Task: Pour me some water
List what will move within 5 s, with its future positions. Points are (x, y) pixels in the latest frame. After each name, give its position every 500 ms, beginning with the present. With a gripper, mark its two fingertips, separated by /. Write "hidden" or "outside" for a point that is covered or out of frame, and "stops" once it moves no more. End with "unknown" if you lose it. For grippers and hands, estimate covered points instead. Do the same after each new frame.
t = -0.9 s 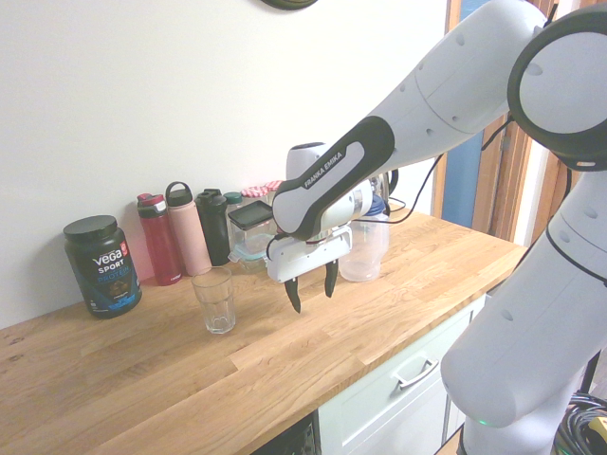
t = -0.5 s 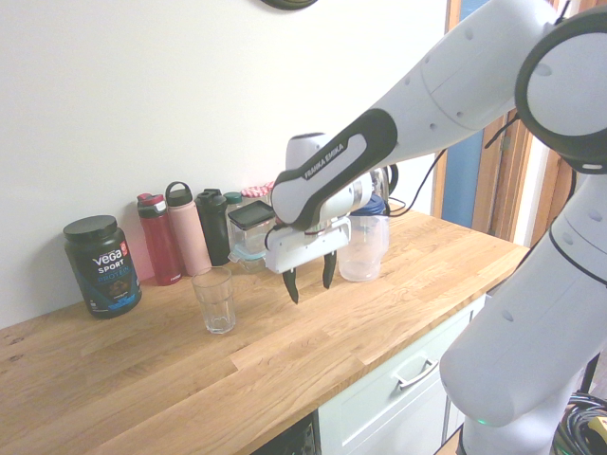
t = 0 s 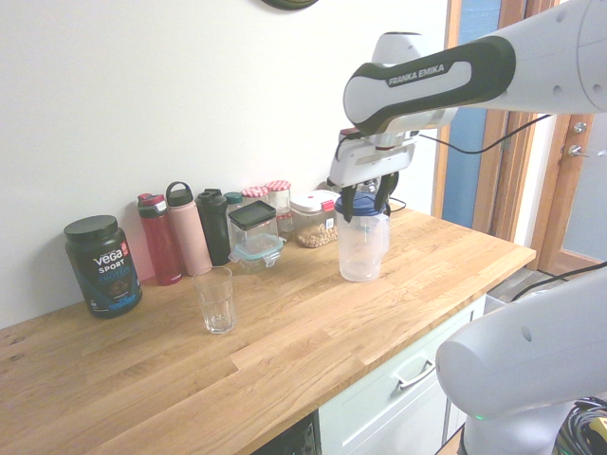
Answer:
clear pitcher with blue lid: (361, 236) (361, 236) (361, 236) (361, 236) (361, 235) (361, 234) (357, 210) (318, 223) (291, 236) (268, 246) (263, 251)
robot gripper: (348, 221)/(377, 210) (372, 225)/(398, 215) (370, 230)/(395, 218) (366, 234)/(390, 222) (368, 234)/(387, 224) (372, 233)/(385, 224) (374, 206)/(388, 200) (338, 212)/(346, 205) (308, 217)/(312, 211) (280, 222)/(282, 215) (271, 226)/(273, 218)

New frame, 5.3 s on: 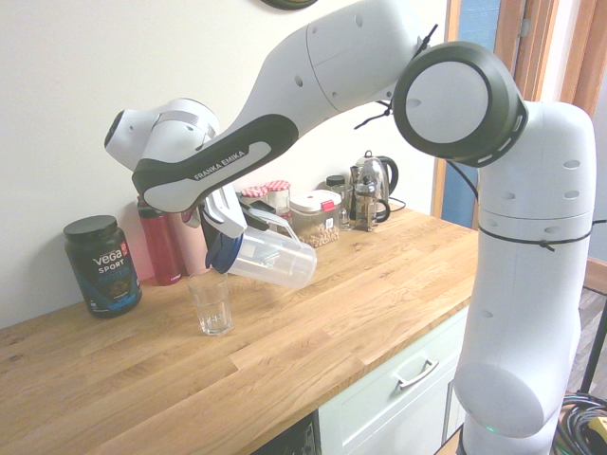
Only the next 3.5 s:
clear pitcher with blue lid: (260, 254) (258, 240) (287, 234) (317, 230) (348, 225) (363, 225) (366, 226) (362, 233)
robot gripper: (266, 228)/(267, 221) (269, 216)/(274, 211) (300, 215)/(308, 210) (333, 215)/(344, 210) (365, 215)/(379, 209) (376, 224)/(387, 219) (377, 228)/(386, 223) (373, 235)/(382, 230)

